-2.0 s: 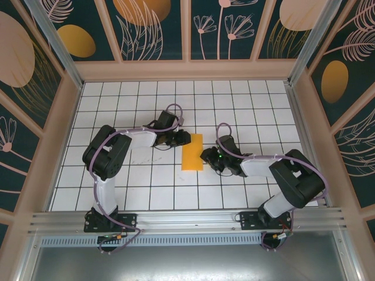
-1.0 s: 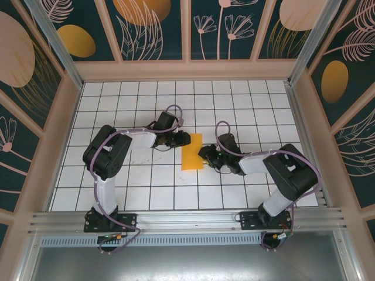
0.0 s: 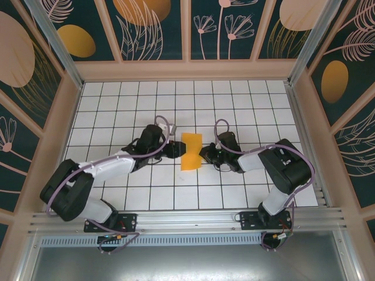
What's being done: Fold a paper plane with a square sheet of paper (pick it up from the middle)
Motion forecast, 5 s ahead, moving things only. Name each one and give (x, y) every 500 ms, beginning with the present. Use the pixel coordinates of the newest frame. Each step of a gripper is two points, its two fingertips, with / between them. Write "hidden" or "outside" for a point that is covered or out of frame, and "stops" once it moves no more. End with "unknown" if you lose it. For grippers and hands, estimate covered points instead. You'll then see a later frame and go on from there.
robot's left gripper: (180, 147)/(186, 147) (193, 161)/(200, 167) (195, 163)/(203, 170) (197, 162)/(197, 163) (195, 161)/(197, 163) (194, 162)/(202, 170) (197, 164)/(198, 165) (198, 162)/(198, 162) (195, 162)/(196, 162) (191, 159)/(192, 159) (189, 159)/(190, 159)
robot's right gripper: (199, 154)/(200, 154) (198, 152)/(198, 153) (198, 153)/(198, 153) (198, 153)/(199, 154) (198, 154)/(199, 154) (198, 154)/(199, 154) (199, 154)/(199, 155) (199, 152)/(201, 154) (204, 146)/(209, 152) (205, 145)/(208, 147) (195, 140)/(197, 141)

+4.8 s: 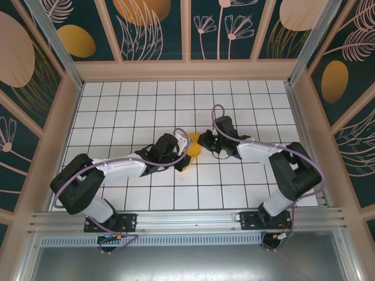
robot's left gripper: (190, 159)/(190, 159) (188, 159)/(188, 160) (185, 157)/(186, 157) (184, 156)/(184, 156) (184, 153)/(185, 154) stops
robot's right gripper: (199, 141)/(200, 142) (193, 140)/(195, 141) (194, 141)/(195, 141) (194, 141)/(195, 141) (194, 141)/(195, 141) (194, 141)/(195, 141) (194, 141)/(195, 141) (193, 141)/(195, 141) (195, 141)/(197, 142) (204, 145)/(206, 146) (188, 159)/(188, 160)

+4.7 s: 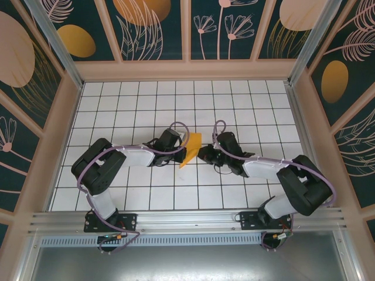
robot's right gripper: (198, 154)/(198, 154) (191, 157)/(191, 157) (194, 138)/(195, 139) (194, 139)/(194, 139) (194, 139)/(194, 139) (194, 139)/(194, 139) (194, 139)/(194, 139) (198, 137)/(198, 137) (188, 158)/(188, 158) (185, 164)/(186, 164) (185, 165)/(185, 165)

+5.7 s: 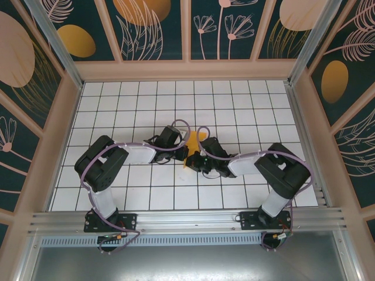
robot's right gripper: (186, 164)/(186, 164) (199, 141)/(199, 141) (196, 139)/(196, 139) (196, 139)/(196, 139) (196, 139)/(196, 139) (198, 135)/(199, 135) (192, 160)/(192, 160) (186, 162)/(186, 162) (185, 165)/(186, 165) (188, 161)/(188, 161) (189, 157)/(189, 157)

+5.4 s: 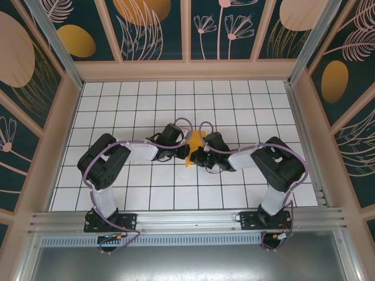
robot's right gripper: (190, 159)/(190, 159) (195, 151)/(196, 151) (197, 151)/(197, 151) (200, 150)/(200, 150) (203, 144)/(203, 144) (203, 147)/(203, 147) (203, 144)/(203, 144) (204, 142)/(204, 142) (190, 164)/(190, 164) (187, 165)/(187, 165) (196, 151)/(196, 151)

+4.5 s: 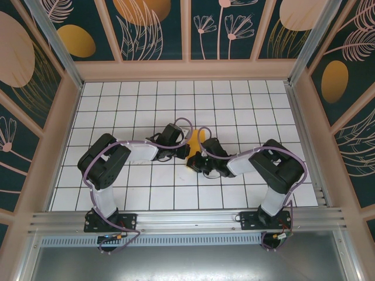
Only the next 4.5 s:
orange folded paper: (195, 146) (195, 146) (195, 146) (195, 149) (194, 153) (193, 152) (193, 152) (193, 153) (192, 153) (188, 156)
robot's left gripper: (188, 151)/(188, 151) (188, 151)/(188, 151) (188, 151)/(189, 152) (188, 152)/(189, 152) (184, 157)/(188, 158) (185, 148)/(188, 149) (187, 156)/(188, 156) (186, 159)/(187, 159) (185, 157)/(188, 158) (181, 159)/(186, 160)
robot's right gripper: (187, 165)/(187, 165) (195, 151)/(196, 151) (201, 146)/(202, 146) (202, 142)/(202, 143) (207, 152)/(210, 155) (201, 153)/(207, 157) (198, 153)/(203, 158) (193, 153)/(198, 155) (194, 154)/(195, 155) (190, 158)/(191, 159)

